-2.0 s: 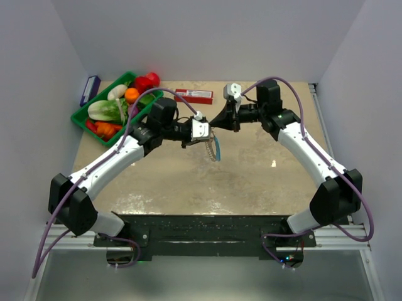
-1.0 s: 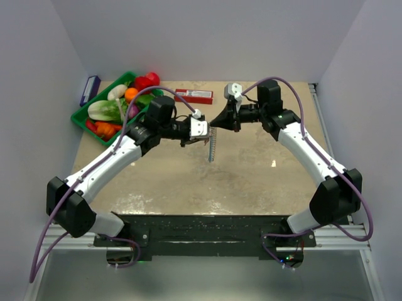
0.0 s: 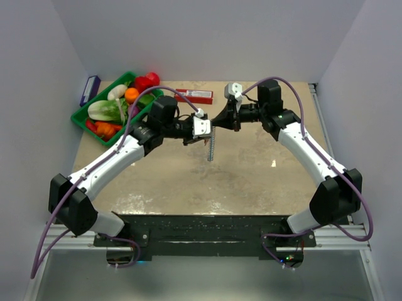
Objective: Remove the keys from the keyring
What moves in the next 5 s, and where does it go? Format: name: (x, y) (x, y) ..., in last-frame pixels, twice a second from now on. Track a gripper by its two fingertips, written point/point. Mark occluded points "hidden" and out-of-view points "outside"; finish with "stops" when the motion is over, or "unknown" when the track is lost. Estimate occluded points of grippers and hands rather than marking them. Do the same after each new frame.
large metal keyring with blue handle: (212, 142) (215, 139) (215, 142) (212, 152) (215, 151) (211, 157) (210, 156) (206, 164) (201, 165) stops
small red key tag: (206, 142) (208, 142) (209, 140) (209, 139) (209, 143) (209, 144) (206, 146) (189, 162) (190, 161) hidden hidden
robot's left gripper: (210, 131)/(210, 137) (211, 134)/(211, 136) (212, 134)/(212, 134) (212, 136)/(212, 136) (213, 136)/(213, 136) (213, 137)/(213, 137) (213, 136)/(213, 136) (214, 134)/(214, 134) (181, 123)/(182, 125) (152, 124)/(156, 128) (143, 124)/(147, 128)
robot's right gripper: (211, 123)/(211, 123) (211, 123)/(211, 123) (211, 122)/(211, 122) (214, 130)/(214, 130) (217, 132)/(217, 129) (219, 131)/(219, 125) (217, 141)/(217, 135) (215, 138)/(215, 133) (214, 148)/(215, 139) (189, 163)/(188, 154) (185, 160)/(185, 154)

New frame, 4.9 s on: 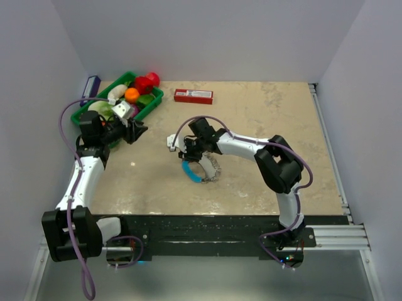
large metal keyring with blue handle: (201, 165) (201, 165) (201, 165) (201, 165) (201, 165) (201, 165) (201, 165) (200, 167) (201, 166) (195, 157) (203, 157)
robot's left gripper: (143, 123)/(147, 127) (143, 124)/(147, 128) (144, 126)/(148, 129) (145, 126)/(148, 129) (145, 127)/(149, 131) (145, 127)/(149, 131) (146, 128)/(149, 131) (147, 129)/(150, 132) (154, 134)/(156, 138) (174, 132)/(175, 137) (186, 136)/(186, 142)
robot's right gripper: (185, 160)/(185, 155) (185, 157)/(185, 151) (185, 159)/(184, 153) (187, 160)/(186, 155) (185, 160)/(185, 157) (184, 159)/(183, 157) (183, 158)/(183, 158) (182, 159)/(182, 159) (188, 151)/(188, 151) (192, 144)/(192, 144) (198, 141)/(198, 141)

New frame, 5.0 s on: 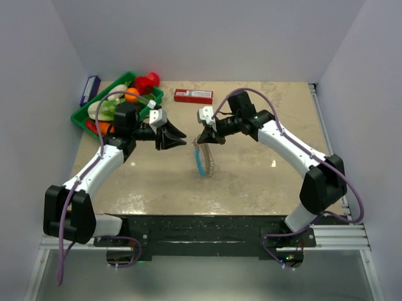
large metal keyring with blue handle: (203, 157) (197, 146) (195, 152) (203, 154) (201, 147) (203, 147) (204, 148) (203, 153) (203, 150) (201, 150) (198, 152)
small red key tag: (197, 147) (200, 143) (195, 144) (200, 146) (200, 141) (199, 139) (198, 139) stops
robot's left gripper: (186, 136)/(186, 142) (191, 140)/(192, 145) (194, 139)/(194, 144) (200, 145)/(199, 150) (202, 141)/(202, 142) (200, 142)/(200, 143) (198, 139)/(198, 140) (197, 140)/(197, 141) stops
robot's right gripper: (198, 142)/(198, 142) (201, 137)/(201, 137) (201, 138)/(201, 138) (201, 137)/(201, 137) (203, 136)/(203, 136) (204, 136)/(204, 136) (205, 137)/(205, 137) (205, 136)/(205, 136) (204, 138)/(204, 138) (203, 139)/(203, 139) (200, 140)/(200, 140)

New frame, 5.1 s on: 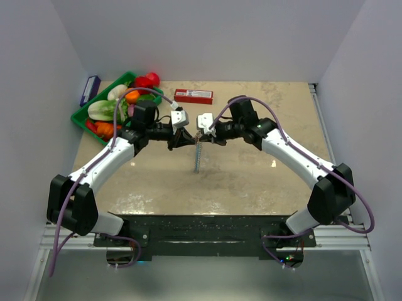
large metal keyring with blue handle: (198, 152) (200, 148) (198, 144) (196, 145) (195, 151) (198, 149) (192, 150) (187, 154) (191, 148) (193, 137) (198, 127)
small red key tag: (195, 139) (195, 135) (195, 131) (195, 130) (194, 132) (193, 134) (193, 133) (192, 133) (194, 130) hidden hidden
robot's left gripper: (195, 141)/(195, 141) (195, 137)/(195, 138) (195, 132)/(195, 133) (195, 132)/(195, 133) (194, 134)/(194, 134) (193, 136)/(193, 137) (193, 134)/(193, 135) (192, 135)/(192, 136) (193, 130)/(193, 131) (197, 127)/(197, 128) (197, 118)/(198, 119)
robot's right gripper: (201, 139)/(201, 139) (207, 140)/(207, 136) (207, 143)/(207, 138) (206, 134)/(207, 127) (206, 132)/(206, 120) (207, 140)/(204, 128) (205, 142)/(203, 136) (203, 143)/(203, 143) (209, 138)/(209, 138) (212, 131)/(212, 131) (217, 124)/(217, 124)

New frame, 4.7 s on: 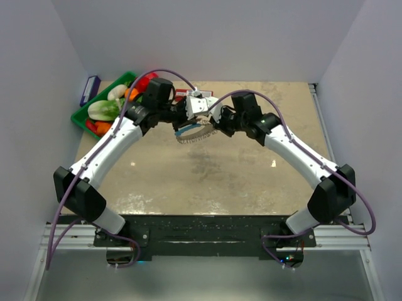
large metal keyring with blue handle: (195, 131) (200, 122) (203, 117) (205, 117) (202, 129) (202, 138) (208, 144) (209, 145) (203, 139) (206, 136) (211, 136)
robot's left gripper: (197, 121)/(197, 122) (198, 115)/(198, 116) (204, 118)/(204, 119) (205, 119)/(205, 120) (205, 120)/(205, 121) (208, 129)/(208, 130) (203, 129)/(203, 130) (201, 129)/(202, 130) (198, 127)/(198, 128) (198, 114)/(199, 115) (206, 120)/(207, 120)
robot's right gripper: (215, 126)/(215, 126) (220, 120)/(220, 119) (222, 118)/(222, 118) (222, 120)/(222, 120) (221, 122)/(222, 121) (225, 121)/(231, 114) (222, 123)/(227, 115) (213, 130)/(217, 122) (211, 133)/(214, 125) (210, 142)/(212, 133) (210, 135)/(214, 126)

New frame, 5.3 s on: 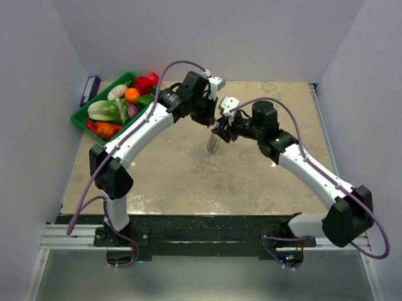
large metal keyring with blue handle: (214, 138) (219, 136) (220, 136) (221, 134) stops
small red key tag: (209, 125) (213, 123) stops
robot's left gripper: (213, 122)/(213, 122) (218, 120)/(219, 120) (218, 118)/(219, 119) stops
robot's right gripper: (212, 130)/(217, 121) (223, 128)/(227, 122) (225, 126)/(229, 119) (220, 126)/(225, 119) (224, 124)/(228, 117) (221, 126)/(224, 119) (222, 122)/(223, 120) (222, 123)/(222, 121) (222, 122)/(222, 122) (222, 125)/(223, 123) (221, 126)/(222, 124)

